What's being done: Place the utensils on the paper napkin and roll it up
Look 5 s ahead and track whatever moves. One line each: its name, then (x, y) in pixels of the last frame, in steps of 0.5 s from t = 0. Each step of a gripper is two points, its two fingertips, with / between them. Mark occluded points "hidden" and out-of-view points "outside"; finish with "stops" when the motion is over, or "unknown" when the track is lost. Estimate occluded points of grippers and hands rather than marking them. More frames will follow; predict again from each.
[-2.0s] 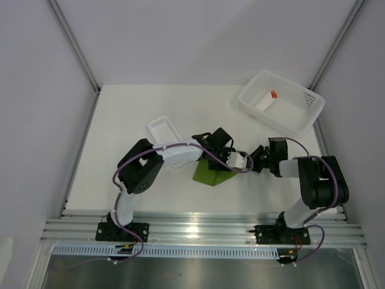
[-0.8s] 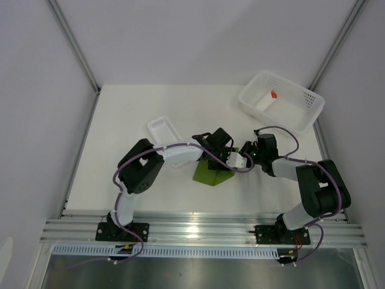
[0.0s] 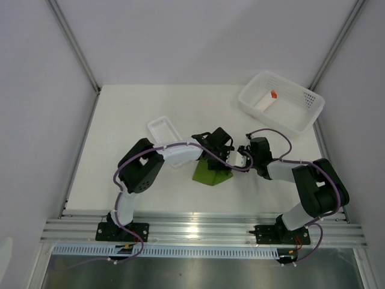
robot's left gripper: (221, 158)/(219, 169) (216, 152)/(216, 165) (210, 142)/(214, 154) (210, 148)/(212, 154) (209, 148)/(210, 154) (203, 151)/(205, 156) (204, 157)/(206, 161) (207, 161)/(209, 166) (211, 161)/(213, 166) (209, 161)/(210, 166) (201, 156)/(203, 161)

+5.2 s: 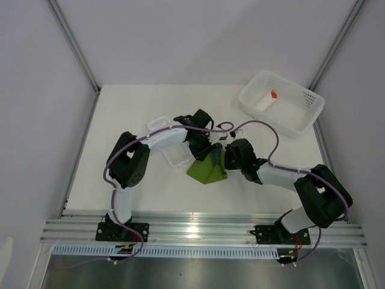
robot's left gripper: (201, 155)/(203, 160) (199, 155)/(202, 160) (199, 154)/(204, 161) (198, 145)/(206, 153) (204, 149)/(212, 157) (204, 157)/(207, 160) (204, 159)/(204, 159) (204, 162)/(205, 162) stops
robot's right gripper: (223, 160)/(224, 160) (220, 161)/(220, 161) (215, 163)/(216, 163) (214, 163)/(214, 163) (214, 165)/(215, 165) (214, 164)/(215, 164) (214, 162)/(215, 162) (213, 176)/(214, 176) (211, 172)/(211, 172) (211, 176)/(211, 176) (212, 167)/(212, 167)

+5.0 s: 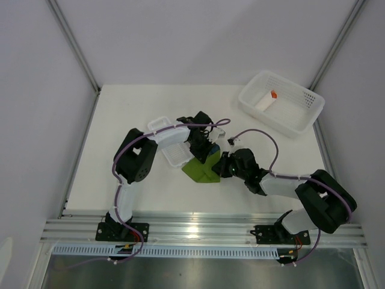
green paper napkin: (203, 165) (205, 166) (207, 167) (208, 168) (208, 169) (208, 170) (208, 170) (208, 170) (209, 170) (211, 169) (212, 169)
robot's left gripper: (203, 162)/(204, 163) (203, 162)/(204, 163) (196, 163)/(200, 167) (192, 170)/(196, 177) (193, 173)/(195, 175) (197, 176)/(197, 176) (206, 167)/(206, 167) (192, 170)/(195, 177) (195, 177)/(193, 186) (194, 177)/(191, 185) (194, 179)/(194, 179)

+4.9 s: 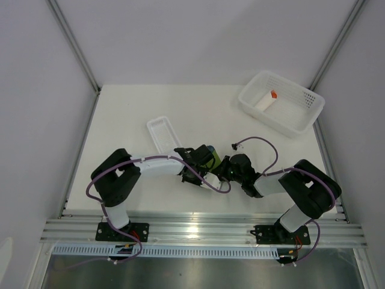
green paper napkin: (212, 169) (214, 169) (216, 169) (217, 169) (218, 170) (217, 171) (215, 174) (215, 175) (215, 177) (217, 177) (219, 178)
robot's left gripper: (193, 178)/(192, 181) (198, 174)/(198, 174) (210, 159)/(210, 159) (213, 163)/(213, 163) (213, 165)/(213, 165) (214, 165)/(214, 165) (220, 165)/(220, 165) (219, 174)/(219, 174) (219, 175)/(219, 175) (221, 173)/(221, 173) (224, 171)/(224, 171)
robot's right gripper: (213, 171)/(213, 171) (213, 171)/(213, 171) (213, 171)/(213, 171) (216, 171)/(216, 171) (227, 164)/(229, 165) (223, 167)/(223, 167) (219, 174)/(219, 174) (221, 174)/(221, 174) (220, 175)/(220, 175) (224, 176)/(224, 176) (225, 177)/(225, 177)

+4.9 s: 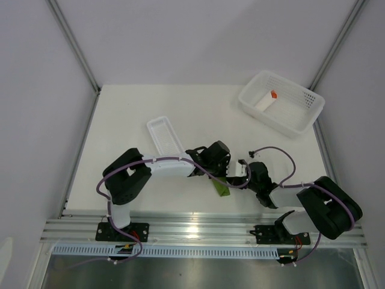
robot's left gripper: (222, 172)/(222, 172) (224, 174)/(224, 174) (225, 174)/(225, 174) (226, 175)/(225, 176) (225, 175)/(225, 176) (222, 171)/(222, 171) (222, 168)/(222, 169) (222, 168)/(222, 169) (222, 168)/(222, 169) (219, 162)/(221, 172) (215, 156)/(217, 167)
robot's right gripper: (225, 177)/(225, 177) (225, 176)/(225, 176) (228, 180)/(230, 180) (235, 181)/(240, 182) (235, 181)/(241, 182) (233, 182)/(240, 182) (228, 181)/(235, 180) (227, 181)/(233, 180) (230, 181)/(230, 181) stops

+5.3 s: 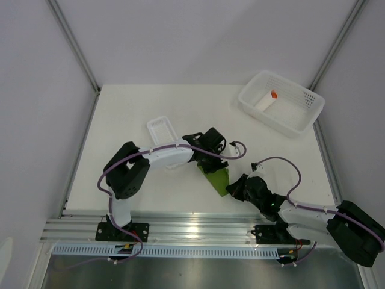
robot's left gripper: (212, 163)/(214, 172) (212, 167)/(214, 174) (212, 167)/(214, 174) (212, 167)/(214, 174) (212, 165)/(214, 174) (206, 156)/(209, 165) (202, 171)/(205, 178) (204, 171)/(206, 177) (201, 167)/(204, 174) (196, 157)/(200, 165) (194, 157)/(197, 164)
robot's right gripper: (227, 187)/(227, 187) (225, 186)/(228, 188) (224, 175)/(230, 178) (220, 176)/(222, 177) (221, 178)/(221, 178) (222, 179)/(222, 179) (221, 179)/(223, 180) (219, 176)/(219, 177) (222, 175)/(222, 175) (225, 172)/(225, 172) (226, 169)/(226, 169)

